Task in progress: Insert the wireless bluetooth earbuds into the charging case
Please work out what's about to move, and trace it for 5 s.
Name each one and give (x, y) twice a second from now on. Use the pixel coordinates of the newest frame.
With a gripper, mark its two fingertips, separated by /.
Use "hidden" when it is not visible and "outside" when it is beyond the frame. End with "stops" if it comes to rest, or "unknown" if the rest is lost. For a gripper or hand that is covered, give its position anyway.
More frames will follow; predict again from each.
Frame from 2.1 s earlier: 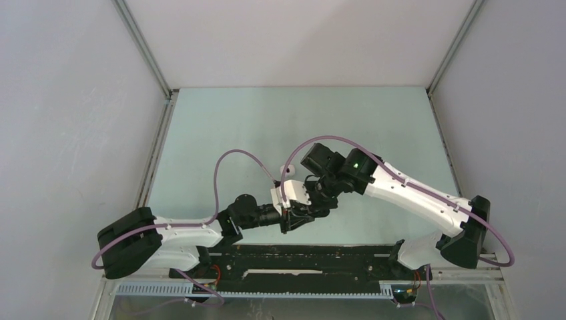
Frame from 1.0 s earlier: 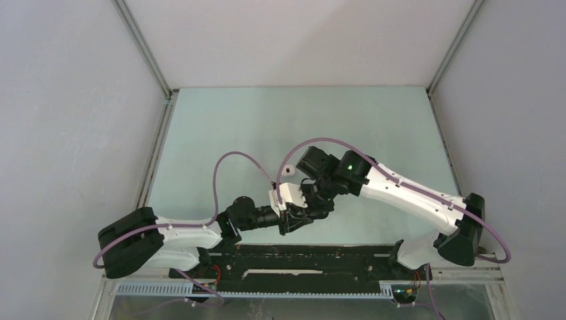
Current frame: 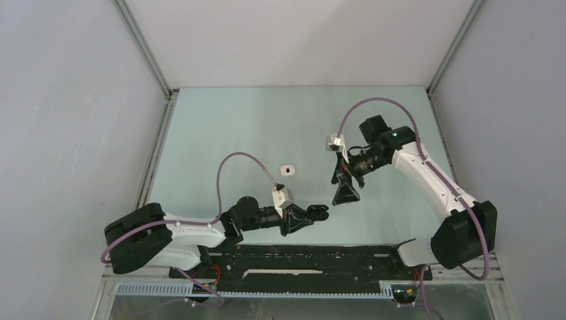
black charging case: (318, 212) (319, 213) (320, 213) (322, 213) (323, 216) (322, 212) (323, 216) (324, 220) (324, 221) (327, 221) (330, 221)
robot's left gripper: (313, 217)/(314, 221) (315, 218)/(316, 222) (313, 212)/(315, 215) (316, 216)/(318, 219) (317, 219)/(318, 223) (317, 214)/(318, 217) (318, 217)/(319, 221) (318, 223)/(319, 227) (318, 225)/(319, 229) (321, 224)/(322, 228) (323, 225)/(324, 229)
robot's right gripper: (332, 203)/(331, 183) (323, 229)/(319, 206) (333, 218)/(335, 190) (338, 206)/(341, 181) (327, 216)/(327, 194) (327, 231)/(323, 207) (327, 216)/(328, 195) (326, 220)/(326, 202) (328, 212)/(328, 198) (329, 210)/(328, 207) (326, 213)/(325, 209)

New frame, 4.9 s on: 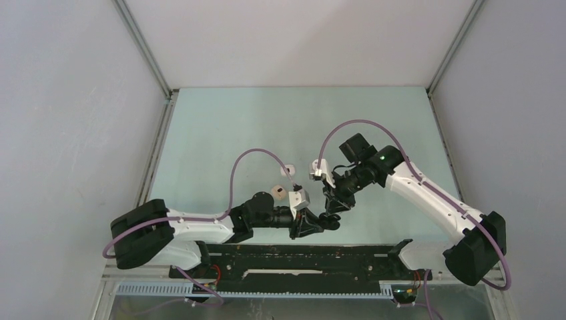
black charging case: (330, 221) (329, 222) (329, 222) (329, 222) (328, 222) (327, 222) (325, 220) (322, 217) (321, 215) stops
robot's left gripper: (323, 225)/(324, 229) (323, 226)/(324, 229) (323, 225)/(323, 229) (322, 225)/(323, 228) (322, 224)/(323, 228) (321, 225)/(322, 228) (321, 223)/(321, 227) (315, 220)/(316, 223) (316, 218)/(317, 221) (314, 217)/(316, 221) (315, 213)/(317, 216)
robot's right gripper: (326, 213)/(325, 209) (329, 216)/(328, 211) (326, 220)/(325, 217) (325, 221)/(325, 218) (325, 221)/(324, 218) (323, 220)/(323, 220) (323, 220)/(323, 220) (318, 216)/(318, 216) (319, 215)/(319, 215) (319, 216)/(318, 214) (330, 218)/(328, 197)

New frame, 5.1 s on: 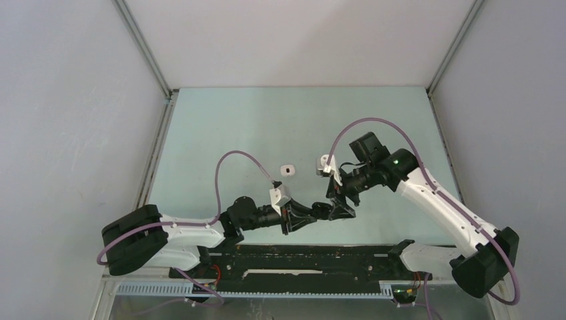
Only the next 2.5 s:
black charging case: (321, 210) (317, 203) (319, 201) (320, 196) (317, 195) (314, 194)
robot's left gripper: (316, 214)/(317, 217) (312, 205)/(313, 208) (315, 200)/(317, 202) (315, 197)/(318, 197) (307, 196)/(320, 193) (286, 181)/(305, 183)
robot's right gripper: (328, 218)/(326, 198) (333, 224)/(331, 201) (340, 200)/(347, 181) (346, 189)/(359, 173) (347, 185)/(361, 170) (351, 176)/(369, 163)

